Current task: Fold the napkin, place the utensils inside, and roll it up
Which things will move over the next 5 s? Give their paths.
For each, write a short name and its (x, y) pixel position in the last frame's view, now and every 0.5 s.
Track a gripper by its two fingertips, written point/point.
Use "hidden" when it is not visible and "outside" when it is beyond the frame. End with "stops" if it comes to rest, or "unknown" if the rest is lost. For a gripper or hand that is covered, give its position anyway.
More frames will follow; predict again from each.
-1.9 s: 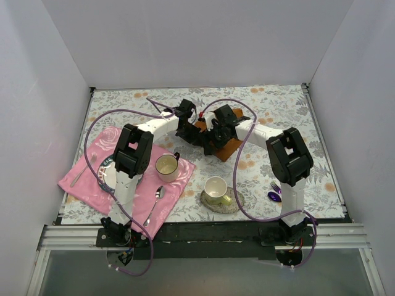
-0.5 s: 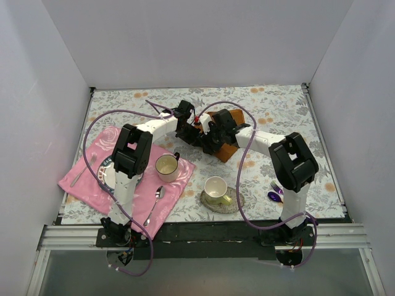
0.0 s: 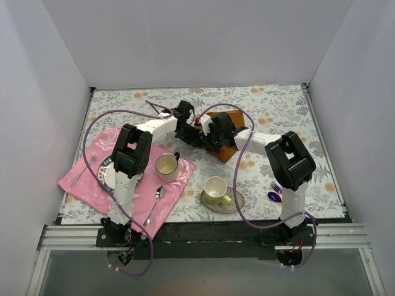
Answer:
brown cloth napkin: (222, 134) (221, 135) (220, 136) (221, 136) (221, 136) (221, 136) (222, 136) (224, 137) (226, 138) stops
robot's left gripper: (202, 147)/(203, 145) (196, 146)/(201, 138) (195, 138)/(203, 127) (198, 135)/(199, 134) (196, 136)/(197, 135) (187, 135)/(194, 130) (198, 146)/(206, 138) (202, 151)/(208, 144) (204, 148)/(206, 146) (205, 150)/(206, 149) (205, 153)/(206, 152)

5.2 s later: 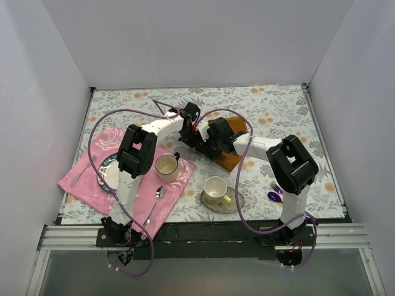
brown cloth napkin: (227, 141) (227, 141) (228, 142) (223, 140) (218, 139) (220, 141) (220, 142) (221, 143) (222, 144) stops
robot's left gripper: (205, 154)/(206, 152) (205, 154)/(206, 152) (205, 154)/(206, 153) (197, 151)/(204, 142) (194, 141)/(202, 132) (195, 157)/(203, 146) (197, 154)/(202, 147) (199, 152)/(201, 150) stops
robot's right gripper: (206, 155)/(211, 149) (207, 154)/(211, 149) (207, 157)/(210, 153) (208, 152)/(208, 152) (204, 153)/(204, 153) (205, 154)/(205, 154) (206, 154)/(206, 154) (206, 154)/(207, 154) (212, 150)/(218, 146) (208, 156)/(214, 150) (207, 149)/(214, 142)

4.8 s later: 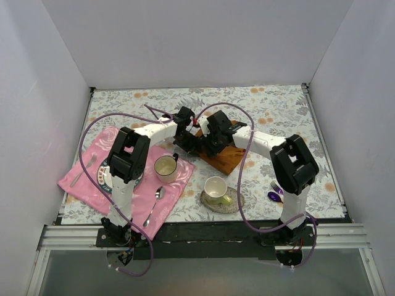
brown cloth napkin: (223, 146) (223, 146) (223, 145) (220, 144) (215, 141) (217, 141) (219, 141) (220, 142) (221, 141) (220, 140) (217, 138)
robot's left gripper: (199, 156)/(201, 153) (199, 155)/(201, 152) (200, 154)/(202, 152) (197, 152)/(201, 147) (189, 143)/(196, 133) (194, 150)/(203, 138) (197, 148)/(199, 146) (197, 149)/(200, 146) (198, 149)/(200, 146) (198, 149)/(200, 146) (193, 149)/(199, 141)
robot's right gripper: (208, 154)/(215, 147) (207, 156)/(213, 149) (205, 163)/(211, 156) (208, 156)/(208, 156) (204, 154)/(204, 154) (206, 154)/(206, 154) (207, 154)/(207, 154) (209, 149)/(213, 147) (202, 154)/(208, 147) (205, 156)/(209, 150) (207, 152)/(207, 152)

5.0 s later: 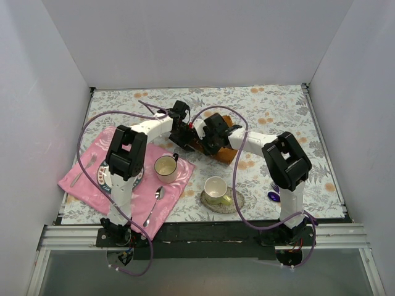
robot's left gripper: (194, 150)/(199, 142) (184, 141)/(194, 127) (191, 151)/(200, 141) (194, 146)/(197, 143) (194, 147)/(197, 144) (194, 147)/(197, 144) (194, 147)/(196, 144) (189, 148)/(196, 139) (186, 148)/(194, 139) (193, 150)/(198, 145) (195, 149)/(197, 146)
robot's right gripper: (207, 152)/(207, 152) (203, 150)/(204, 150) (204, 152)/(204, 152) (204, 152)/(205, 152) (207, 150)/(212, 144) (201, 162)/(209, 146) (204, 155)/(206, 151) (201, 152)/(202, 151) (199, 153)/(201, 152) (199, 153)/(201, 153) (202, 148)/(210, 144)

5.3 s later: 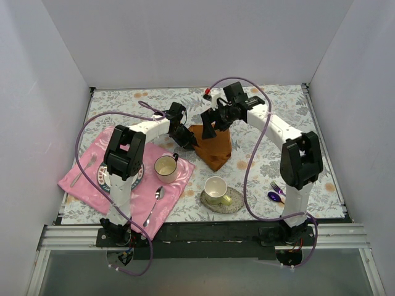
robot's left gripper: (194, 149)/(197, 146) (194, 149)/(197, 146) (195, 149)/(197, 146) (195, 149)/(197, 146) (189, 148)/(196, 140) (184, 144)/(192, 135) (189, 149)/(197, 139) (190, 147)/(195, 142) stops
robot's right gripper: (202, 138)/(213, 129) (211, 131)/(225, 124) (200, 163)/(208, 150) (201, 158)/(205, 151) (200, 152)/(200, 151) (198, 152)/(199, 151) (198, 153)/(199, 154) (199, 154)/(200, 154) (199, 150)/(210, 146) (196, 163)/(204, 151) (200, 153)/(202, 150)

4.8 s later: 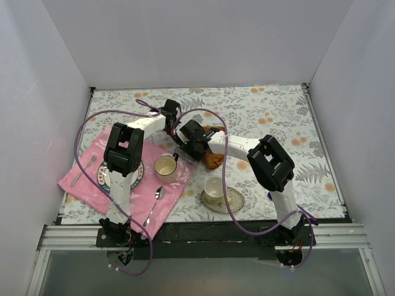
robot's left gripper: (192, 147)/(195, 144) (190, 147)/(198, 137) (191, 146)/(201, 136) (197, 146)/(200, 143) (197, 146)/(200, 144) (198, 146)/(200, 144) (198, 146)/(200, 143) (193, 146)/(201, 136) (189, 147)/(200, 136) (196, 146)/(202, 142) (197, 146)/(201, 143)
robot's right gripper: (198, 156)/(204, 147) (202, 149)/(203, 148) (202, 150)/(203, 150) (204, 151)/(205, 151) (203, 151)/(212, 148) (197, 156)/(207, 145) (201, 151)/(206, 145) (200, 148)/(202, 147) (202, 147)/(204, 147) stops

